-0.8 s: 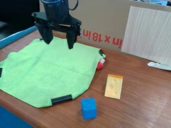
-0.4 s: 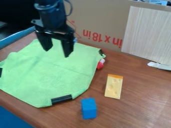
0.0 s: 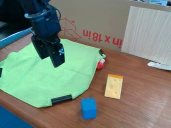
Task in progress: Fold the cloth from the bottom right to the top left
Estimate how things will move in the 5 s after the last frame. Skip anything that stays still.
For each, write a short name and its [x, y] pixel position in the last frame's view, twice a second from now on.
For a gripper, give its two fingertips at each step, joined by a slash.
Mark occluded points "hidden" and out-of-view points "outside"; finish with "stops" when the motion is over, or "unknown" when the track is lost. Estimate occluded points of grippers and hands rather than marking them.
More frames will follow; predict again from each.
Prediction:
green cloth: [50, 71] [50, 71] [50, 71] [50, 71] [50, 71] [49, 69] [47, 67] [46, 65] [45, 61] [46, 54] [45, 52]
black robot gripper: [44, 58]/[57, 67] [45, 75]/[57, 87] [48, 85]/[59, 99] [49, 91]/[59, 104] [51, 95]/[60, 107] [47, 89]/[55, 99] [40, 77]/[45, 83] [35, 64]/[38, 67] [35, 47]/[37, 50] [37, 35]/[38, 37] [38, 32]/[39, 34]

